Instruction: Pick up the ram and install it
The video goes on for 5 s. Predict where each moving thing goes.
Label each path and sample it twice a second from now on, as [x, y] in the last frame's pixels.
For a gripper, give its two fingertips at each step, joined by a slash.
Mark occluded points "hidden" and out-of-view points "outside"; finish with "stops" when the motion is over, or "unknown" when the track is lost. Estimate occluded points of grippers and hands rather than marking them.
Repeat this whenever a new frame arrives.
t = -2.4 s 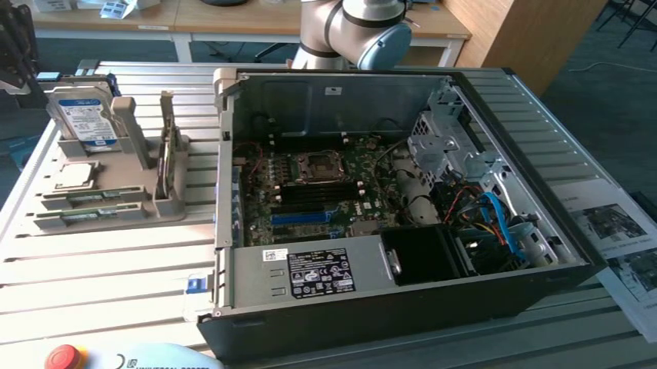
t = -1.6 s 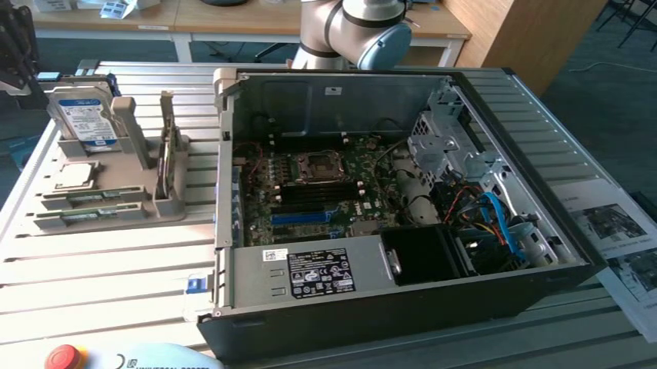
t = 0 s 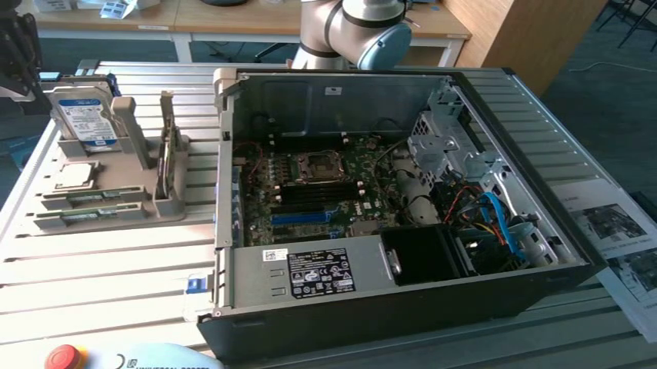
gripper: [44, 115]/[43, 115] [44, 115]/[44, 115] [44, 115]/[44, 115] [45, 113]/[43, 118] [46, 110]/[41, 121] [47, 111]/[42, 121] [48, 113]/[43, 124] [55, 125]/[51, 135] [57, 128]/[53, 139] [59, 132]/[55, 142] [61, 135]/[57, 145]

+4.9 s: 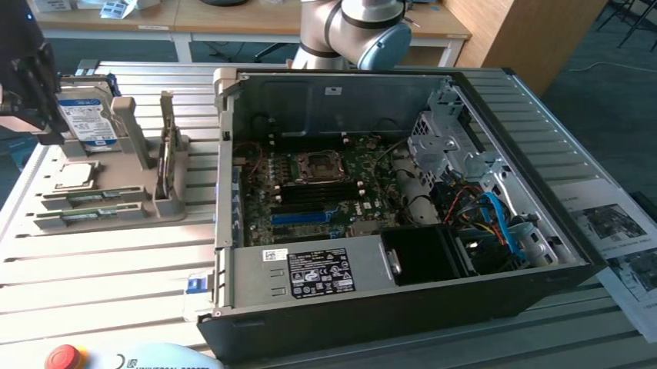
gripper: [61, 134]/[57, 145] [63, 137]/[59, 148] [64, 140]/[60, 150] [66, 142]/[62, 153] [68, 145]/[64, 156] [70, 149]/[67, 160] [72, 153]/[69, 163] [75, 157]/[71, 167] [77, 160]/[73, 170] [79, 163]/[75, 174] [81, 166]/[77, 177]

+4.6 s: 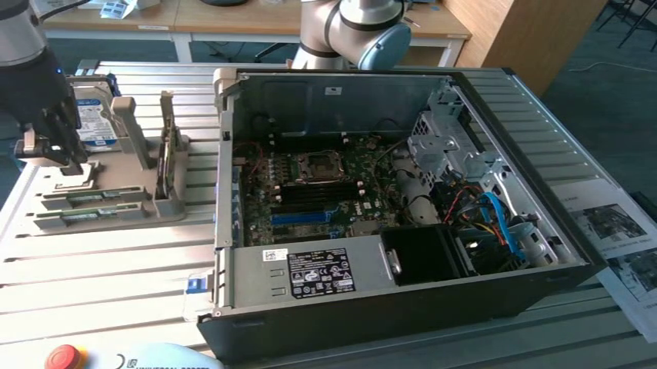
gripper: [79, 164]/[76, 174] [81, 167]/[78, 177] [83, 170]/[80, 180] [84, 172]/[81, 183] [85, 173]/[82, 183] [85, 173]/[82, 184] [85, 174]/[81, 185] [84, 176]/[81, 187] [83, 178]/[80, 188] stops

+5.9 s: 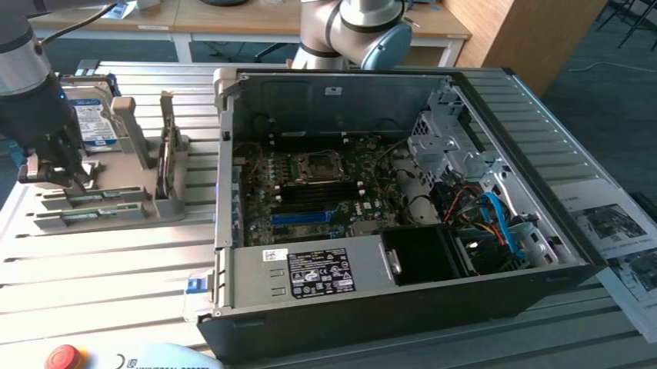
gripper: [82, 183]/[78, 194] [83, 185]/[79, 196] [84, 187]/[81, 198] [85, 189]/[82, 200] [86, 189]/[83, 200] [89, 189]/[86, 200] [93, 189]/[90, 200] [97, 189]/[94, 200] stops

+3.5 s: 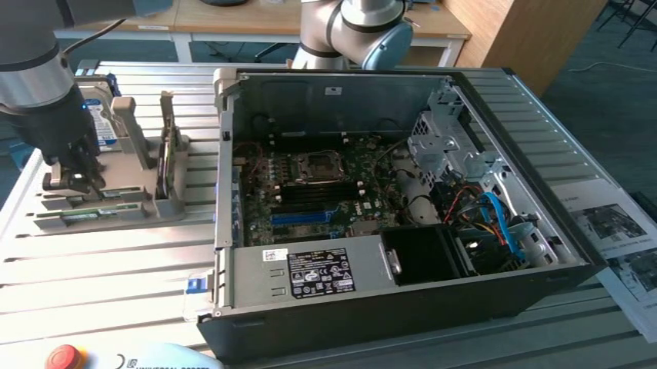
gripper: [97, 189]/[94, 200] [98, 189]/[95, 200] [99, 190]/[96, 200] [100, 192]/[97, 202] [101, 194]/[99, 205] [102, 194]/[99, 205] [101, 196]/[99, 207] [101, 197]/[98, 208] stops

